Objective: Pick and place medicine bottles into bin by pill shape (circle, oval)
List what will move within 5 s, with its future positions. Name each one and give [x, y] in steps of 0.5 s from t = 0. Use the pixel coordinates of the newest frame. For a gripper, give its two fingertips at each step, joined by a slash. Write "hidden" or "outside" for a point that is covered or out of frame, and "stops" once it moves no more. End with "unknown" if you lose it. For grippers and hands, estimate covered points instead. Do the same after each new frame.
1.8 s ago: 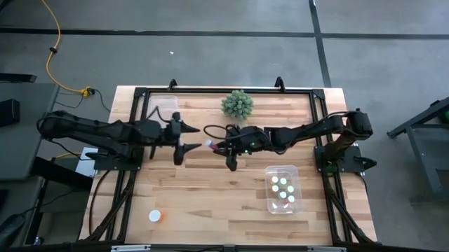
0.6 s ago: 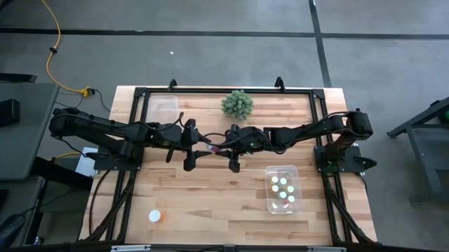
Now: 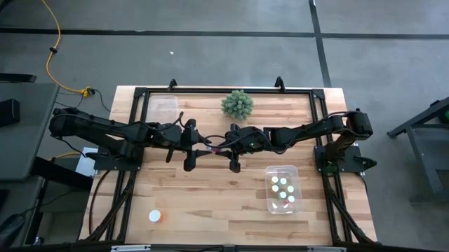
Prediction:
robot's left gripper: [211, 143]/[211, 152] [211, 145]/[211, 151] [211, 146]/[211, 151] [187, 118]/[188, 123] [161, 91]/[164, 95] [165, 95]/[169, 97] [166, 104]/[170, 105] [165, 105]/[169, 106] [165, 107]/[169, 108] [164, 107]/[171, 108] [166, 85]/[175, 88]
robot's right gripper: [216, 153]/[216, 149] [216, 153]/[216, 149] [215, 153]/[216, 146] [227, 137]/[230, 125] [228, 131]/[232, 119] [228, 131]/[232, 119] [228, 129]/[232, 118] stops

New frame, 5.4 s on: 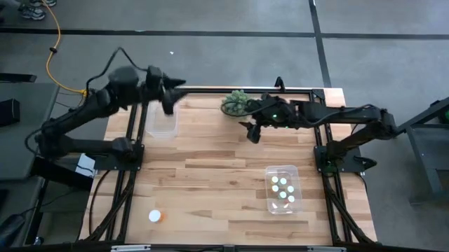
robot's left gripper: [185, 81]/[190, 89] [202, 121]/[202, 133] [202, 124]/[202, 137] [187, 166]/[183, 179] [159, 208]/[154, 224] [154, 206]/[148, 226] [154, 204]/[145, 221] [158, 206]/[149, 223] [158, 211]/[150, 228] [159, 203]/[149, 221] [161, 210]/[153, 227]
robot's right gripper: [238, 123]/[243, 112] [247, 132]/[250, 122] [248, 133]/[250, 122] [248, 132]/[250, 121] [248, 134]/[251, 123] [248, 135]/[251, 124] stops

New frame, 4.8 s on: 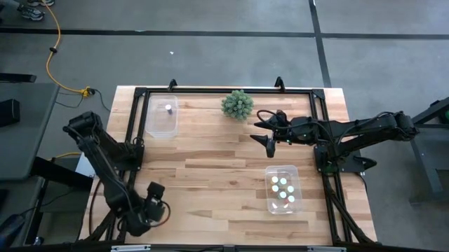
orange pill bottle with white cap: [156, 216] hidden hidden hidden hidden [161, 204] [182, 126] [203, 116] [221, 127] [227, 137] [226, 148]
robot's left gripper: [160, 203]/[151, 220] [160, 207]/[153, 224] [160, 208]/[154, 223] [159, 210]/[154, 225] [158, 212]/[154, 222] [161, 198]/[158, 208] [178, 123]/[180, 132] [191, 95]/[194, 104] [220, 126]/[220, 135] [221, 129]/[222, 138] [220, 144]/[218, 156]
robot's right gripper: [250, 135]/[254, 125] [250, 134]/[254, 123] [250, 134]/[254, 123] [250, 134]/[254, 123] [250, 132]/[255, 122] [251, 132]/[255, 122] [251, 132]/[255, 122] [249, 126]/[253, 116] stops

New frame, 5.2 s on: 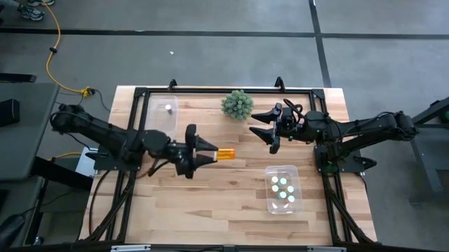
orange pill bottle with white cap: [224, 154] [223, 149] [199, 85] [177, 83] hidden hidden hidden hidden hidden hidden hidden
robot's left gripper: [219, 149]/[218, 159] [217, 148]/[216, 155] [193, 84]/[201, 93] [174, 79]/[181, 87] [155, 108]/[163, 113] [166, 113]/[170, 120] [170, 115]/[168, 122] [169, 112]/[168, 122] [174, 97]/[175, 110] [194, 83]/[196, 96] [196, 111]/[198, 122]

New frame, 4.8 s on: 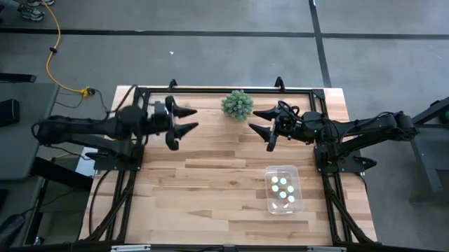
robot's left gripper: [197, 109]/[198, 121] [196, 113]/[197, 121] [193, 124]/[193, 124] [178, 134]/[178, 134] [175, 140]/[175, 140] [176, 150]/[176, 150] stops
robot's right gripper: [249, 124]/[252, 113] [249, 123]/[252, 112] [255, 127]/[255, 127] [260, 125]/[260, 125] [260, 126]/[260, 126] [265, 136]/[265, 136] [299, 137]/[299, 137] [291, 141]/[291, 141] [283, 143]/[283, 143] stops

